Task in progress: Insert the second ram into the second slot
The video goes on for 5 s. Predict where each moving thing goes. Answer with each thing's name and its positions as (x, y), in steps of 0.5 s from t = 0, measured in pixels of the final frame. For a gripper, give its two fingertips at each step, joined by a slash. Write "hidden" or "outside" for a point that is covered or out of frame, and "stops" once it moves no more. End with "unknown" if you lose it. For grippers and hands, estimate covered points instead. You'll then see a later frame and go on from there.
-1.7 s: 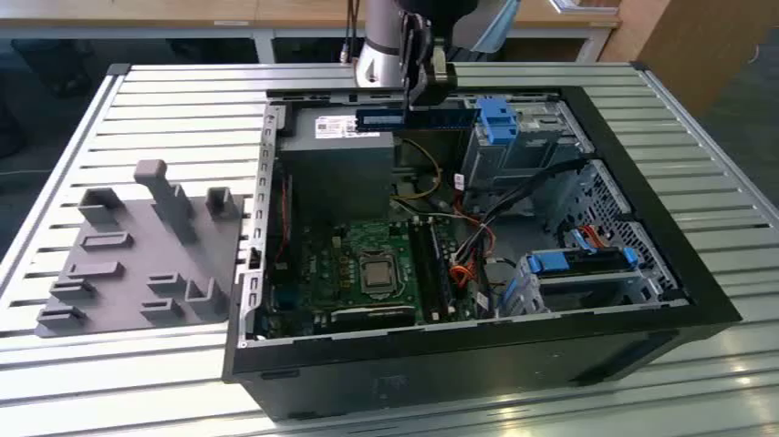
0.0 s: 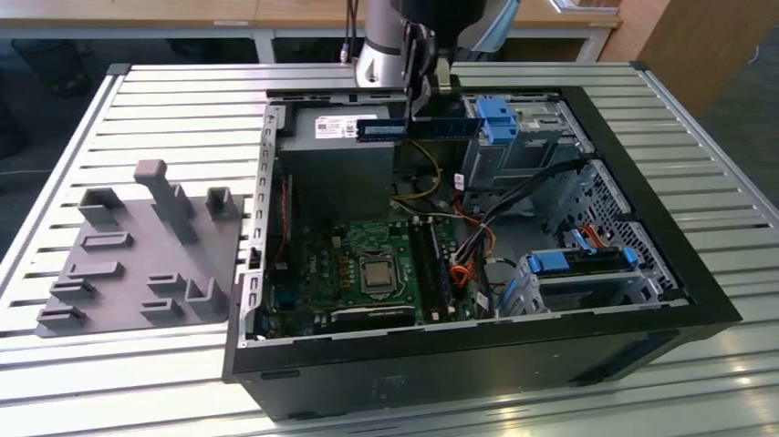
blue RAM stick: (419, 129) (420, 136) (422, 139) (423, 141) (424, 143) (426, 146) (426, 149) (426, 152) (427, 155) (428, 159) (428, 162)
gripper: (416, 131)/(416, 133) (417, 137)/(418, 139) (418, 141)/(419, 143) (419, 143)/(419, 145) (419, 145)/(419, 147) (420, 147)/(419, 149) (420, 149)/(420, 152) (421, 151)/(420, 154) (421, 154)/(420, 156) (422, 156)/(420, 158) (423, 162)/(422, 164)

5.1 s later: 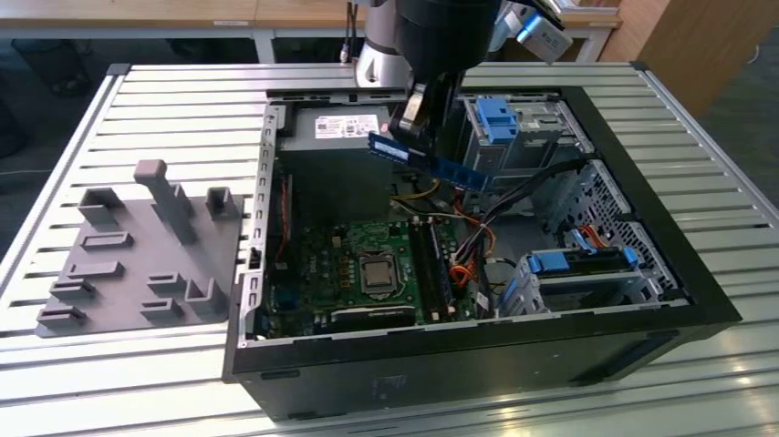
blue RAM stick: (428, 163) (428, 165) (429, 169) (430, 173) (429, 177) (429, 181) (429, 185) (428, 188) (427, 192) (426, 195) (426, 199)
gripper: (423, 162)/(422, 165) (424, 165)/(422, 168) (424, 168)/(422, 171) (425, 172)/(423, 173) (425, 175)/(423, 177) (426, 178)/(423, 179) (426, 181)/(423, 182) (425, 184)/(423, 185) (425, 187)/(422, 188) stops

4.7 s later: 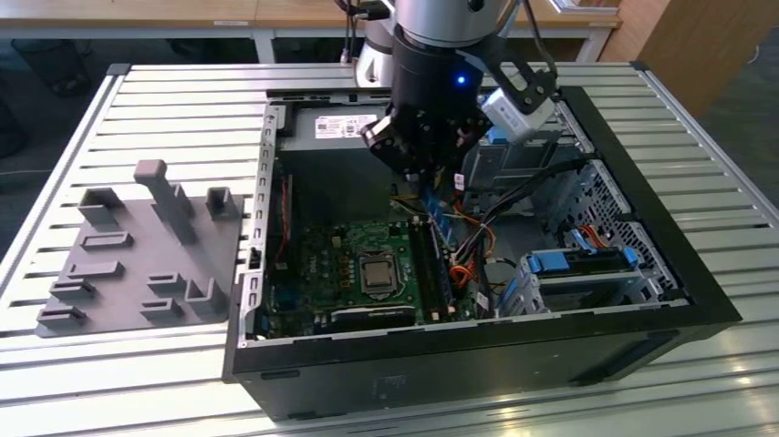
blue RAM stick: (426, 197) (425, 201) (425, 205) (424, 209) (423, 215) (421, 220) (422, 225) (422, 231) (425, 233) stops
gripper: (425, 191)/(422, 192) (424, 194)/(421, 195) (424, 197)/(420, 197) (423, 202)/(419, 202) (422, 207)/(419, 207) (421, 212)/(418, 212) (421, 217)/(418, 217) (422, 222)/(419, 222) (426, 226)/(423, 226) stops

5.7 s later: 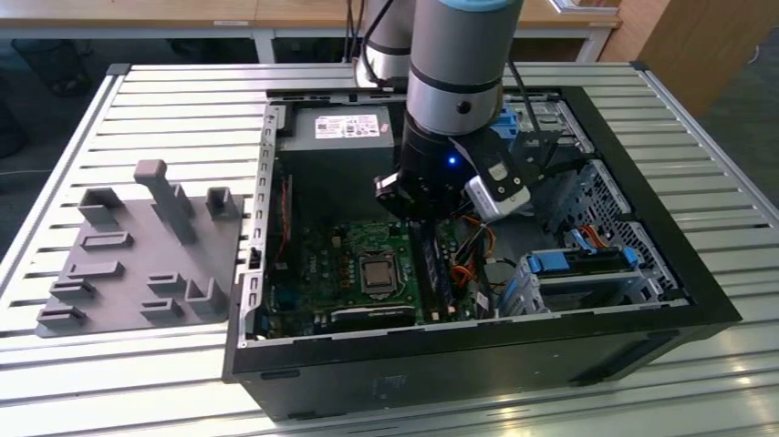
blue RAM stick: (428, 244) (428, 247) (428, 250) (428, 252) (429, 255) (430, 258) stops
gripper: (428, 236)/(425, 236) (427, 239)/(423, 239) (427, 244)/(424, 245) (427, 245)/(424, 245) (428, 249)/(425, 249) (429, 252)/(426, 253) stops

